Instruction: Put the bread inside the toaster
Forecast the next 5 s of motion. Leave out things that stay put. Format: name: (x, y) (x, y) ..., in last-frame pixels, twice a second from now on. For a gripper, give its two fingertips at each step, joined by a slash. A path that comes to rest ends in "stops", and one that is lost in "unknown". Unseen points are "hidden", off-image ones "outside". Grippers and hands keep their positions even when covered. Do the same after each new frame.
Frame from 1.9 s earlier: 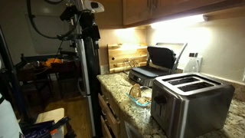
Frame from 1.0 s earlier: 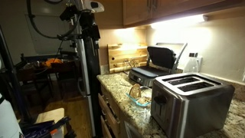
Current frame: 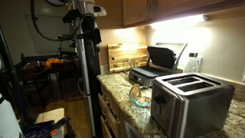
gripper: (98, 51)/(91, 51) (99, 56)/(92, 55) (106, 60)/(98, 60) (114, 63)/(106, 63) (120, 64)/(112, 64) (126, 66)/(117, 67) (130, 69)/(121, 69) (133, 72)/(124, 72) (135, 75)/(126, 74) (136, 76)/(126, 75) (136, 78)/(126, 77)

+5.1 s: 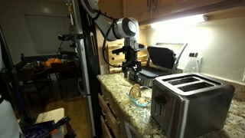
slice of bread: (135, 92) (135, 92) (135, 92) (135, 92) (135, 92) (135, 92) (135, 92) (136, 92) (136, 90) (136, 84) (135, 76)
gripper: (136, 79)/(126, 78) (137, 81)/(128, 80) (137, 84)/(128, 82) (139, 84)/(129, 83) (142, 86)/(132, 84) (143, 88)/(134, 85) (141, 88)/(136, 87) (139, 88)/(138, 88) (139, 86)/(138, 85) (140, 79)/(138, 79) (138, 71)/(137, 71)

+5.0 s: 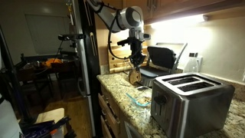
slice of bread: (135, 76) (133, 68) (134, 62) (136, 58) (139, 54) (141, 49) (144, 48) (149, 47) (154, 47) (158, 46) (159, 45)
gripper: (138, 71)/(137, 71) (135, 62)/(134, 62) (135, 56)/(134, 56) (138, 51)/(137, 51) (141, 47)/(140, 47) (143, 41)/(142, 41) (146, 39)/(146, 39) (151, 37)/(150, 38) (157, 37)/(156, 38) (161, 38)/(160, 38) (161, 37)/(160, 37)

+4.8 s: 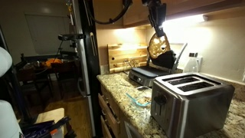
slice of bread: (159, 45) (158, 45) (159, 45) (164, 45) (168, 46) (170, 49) (172, 51) (172, 54) stops
gripper: (162, 37)/(160, 37) (161, 37)/(159, 37) (162, 36)/(160, 37) (167, 36)/(165, 36) (173, 38)/(171, 38) (175, 40)/(173, 41) (177, 43)/(175, 43) (177, 46)/(175, 46) stops

